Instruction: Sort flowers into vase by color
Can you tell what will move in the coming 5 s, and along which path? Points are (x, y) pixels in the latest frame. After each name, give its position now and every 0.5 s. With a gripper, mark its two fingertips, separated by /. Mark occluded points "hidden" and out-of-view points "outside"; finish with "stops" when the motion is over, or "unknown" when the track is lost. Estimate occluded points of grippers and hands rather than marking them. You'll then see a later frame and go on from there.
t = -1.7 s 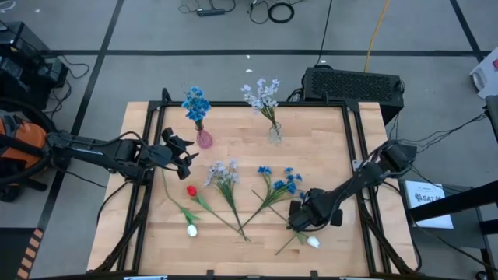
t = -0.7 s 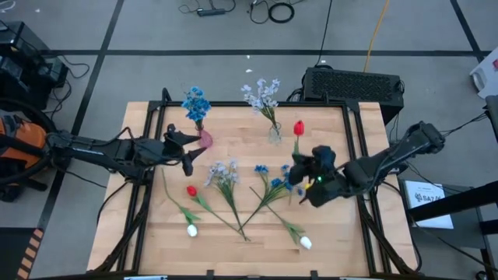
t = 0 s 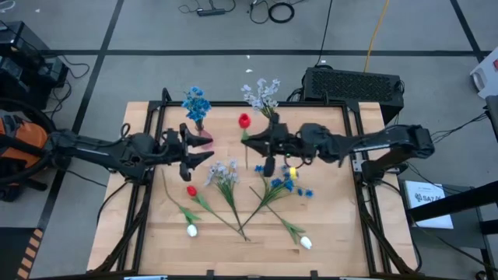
red tulip: (245, 136) (228, 144) (219, 148) (219, 149) (219, 149) (216, 145) (194, 129) (171, 114) (166, 109) (170, 109) (173, 107)
pink glass vase: (204, 138) (204, 138) (204, 138) (204, 138) (204, 138) (204, 138) (204, 138) (204, 138) (204, 138) (204, 137) (211, 130)
compact blue flower bunch: (197, 109) (197, 109) (197, 109) (197, 109) (197, 109) (197, 109) (197, 109) (197, 109) (197, 109) (197, 108) (206, 101)
robot's left gripper: (213, 140)/(214, 152) (218, 143)/(219, 155) (217, 139)/(218, 151) (222, 140)/(222, 152) (222, 144)/(223, 149) (222, 146)/(222, 147) (197, 128)/(197, 129) (171, 109)/(171, 110) (164, 103)/(164, 104) (169, 104)/(169, 105) (177, 104)/(178, 104)
robot's right gripper: (241, 139)/(241, 139) (218, 148)/(218, 148) (218, 151)/(218, 151) (219, 154)/(219, 154) (219, 154)/(219, 153) (222, 150)/(223, 146) (256, 150)/(259, 144) (277, 164)/(279, 162) (272, 171)/(272, 170) stops

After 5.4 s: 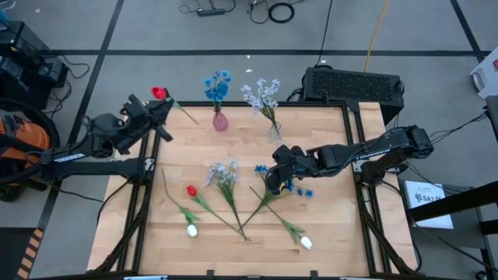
red tulip: (174, 104) (173, 103) (176, 107) (186, 112) (195, 97) (196, 89) (197, 82) (198, 80) (203, 84) (212, 91) (215, 98)
robot's left gripper: (174, 99)/(175, 100) (173, 98)/(174, 99) (177, 104)/(178, 104) (188, 110)/(188, 111) (196, 89)/(197, 89) (197, 78)/(197, 78) (197, 73)/(197, 73) (198, 75)/(198, 75) (200, 78)/(201, 78) (213, 87)/(213, 87) (215, 97)/(215, 98)
robot's right gripper: (269, 171)/(270, 170) (269, 168)/(270, 168) (262, 162)/(262, 161) (261, 162)/(262, 161) (262, 169)/(262, 169) (283, 164)/(283, 164) (286, 145)/(286, 145) stops

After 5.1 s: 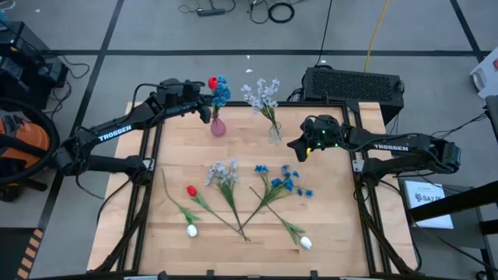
red tulip: (215, 99) (210, 105) (201, 113) (199, 117) (197, 118) (199, 120) (201, 121) stops
pink glass vase: (217, 126) (213, 132) (207, 137) stops
compact blue flower bunch: (219, 97) (215, 103) (208, 109) (206, 110) (204, 110) (205, 111) stops
robot's left gripper: (215, 98)/(215, 99) (208, 102)/(208, 102) (201, 111)/(201, 111) (201, 115)/(202, 116) (199, 119)/(201, 120) (199, 120)/(201, 121) (198, 124)/(202, 127) (188, 121)/(194, 128) (176, 131)/(181, 138) (172, 132)/(177, 139) (172, 131)/(177, 139)
robot's right gripper: (286, 145)/(286, 145) (286, 145)/(286, 145) (286, 145)/(286, 145) (286, 145)/(286, 145) (286, 145)/(286, 145) (286, 145)/(286, 145) (286, 145)/(286, 145) (288, 140)/(288, 140) (283, 141)/(283, 141) (280, 157)/(280, 157) (280, 181)/(280, 181)

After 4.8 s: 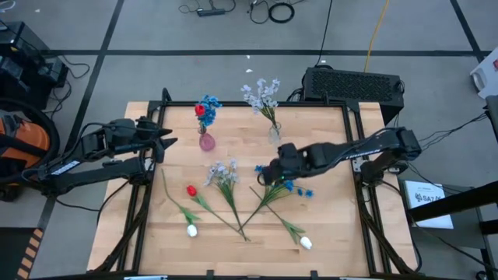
branching blue flower sprig: (277, 191) (277, 191) (277, 191) (277, 191) (277, 191) (272, 186) (260, 173) (258, 149) (256, 125) (258, 111) (253, 101)
robot's left gripper: (172, 132)/(177, 139) (172, 133)/(177, 140) (172, 133)/(177, 141) (172, 133)/(177, 141) (172, 133)/(177, 141) (172, 133)/(177, 141) (172, 133)/(177, 141) (176, 132)/(181, 140) (187, 130)/(192, 138) (195, 129)/(199, 136) (199, 129)/(203, 136)
robot's right gripper: (279, 173)/(279, 173) (281, 186)/(281, 186) (277, 199)/(278, 199) (271, 201)/(278, 201) (260, 202)/(272, 203) (262, 197)/(266, 197) (258, 187)/(259, 187) (273, 172)/(274, 172) (270, 145)/(270, 145) (258, 125)/(258, 125) (245, 120)/(245, 120)

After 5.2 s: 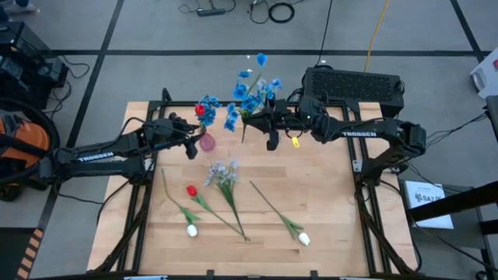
red tulip: (202, 122) (202, 122) (202, 122) (202, 121) (193, 120) stops
branching blue flower sprig: (251, 97) (250, 97) (247, 97) (238, 102) (235, 100) (221, 103) (206, 106) (203, 106) (201, 107) (200, 113) (201, 117)
compact blue flower bunch: (206, 114) (206, 114) (206, 114) (205, 115) (198, 111) (196, 110) (195, 109) (194, 109) (194, 109) (195, 110) (197, 112)
robot's left gripper: (200, 127)/(204, 134) (203, 123)/(207, 130) (203, 120)/(208, 126) (206, 124)/(207, 125) (200, 120)/(200, 121) (197, 120)/(198, 121) (197, 120)/(198, 121) (197, 120)/(198, 121) (197, 120)/(198, 121) (197, 120)/(198, 121) (200, 125)/(201, 126)
robot's right gripper: (243, 118)/(243, 118) (243, 117)/(243, 116) (243, 117)/(243, 117) (238, 123)/(238, 123) (232, 118)/(232, 118) (203, 119)/(203, 119) (204, 116)/(204, 116) (199, 116)/(199, 116) (198, 118)/(198, 118) (198, 124)/(198, 124) (198, 127)/(198, 127)

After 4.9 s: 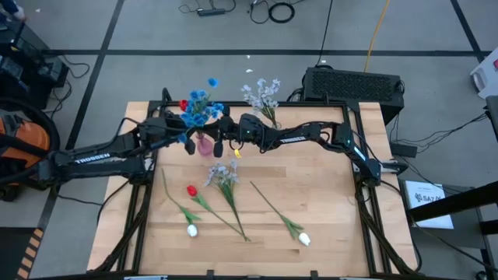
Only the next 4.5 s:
robot's left gripper: (199, 124)/(200, 125) (199, 123)/(202, 127) (195, 126)/(199, 132) (192, 127)/(196, 134) (184, 127)/(187, 134) (183, 132)/(187, 138) stops
robot's right gripper: (198, 127)/(198, 127) (199, 132)/(200, 128) (205, 131)/(207, 123) (212, 131)/(215, 122) (227, 131)/(230, 122) (249, 146)/(253, 141) (246, 169)/(247, 169) (256, 184)/(257, 184) (279, 226)/(279, 226) (288, 233)/(294, 232)

